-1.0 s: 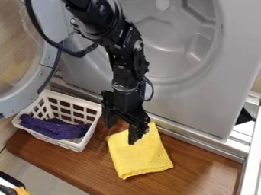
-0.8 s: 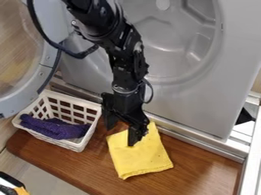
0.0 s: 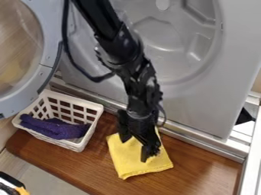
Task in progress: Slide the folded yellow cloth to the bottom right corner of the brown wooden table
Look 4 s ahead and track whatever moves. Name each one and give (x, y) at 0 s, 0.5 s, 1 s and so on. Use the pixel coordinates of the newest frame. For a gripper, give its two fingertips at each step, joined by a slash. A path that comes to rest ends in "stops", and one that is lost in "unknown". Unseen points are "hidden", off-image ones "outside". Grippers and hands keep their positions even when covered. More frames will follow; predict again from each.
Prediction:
folded yellow cloth: (139, 151) (139, 152) (139, 152) (147, 151) (172, 156) (190, 168) (195, 175) (185, 185) (185, 185)
black robot gripper: (124, 142)/(144, 161) (124, 149)/(143, 168) (124, 151)/(144, 168) (132, 150)/(153, 167) (158, 152)/(178, 173) (175, 163)/(194, 186) (181, 169)/(198, 193) (171, 170)/(188, 193) (176, 158)/(193, 188)

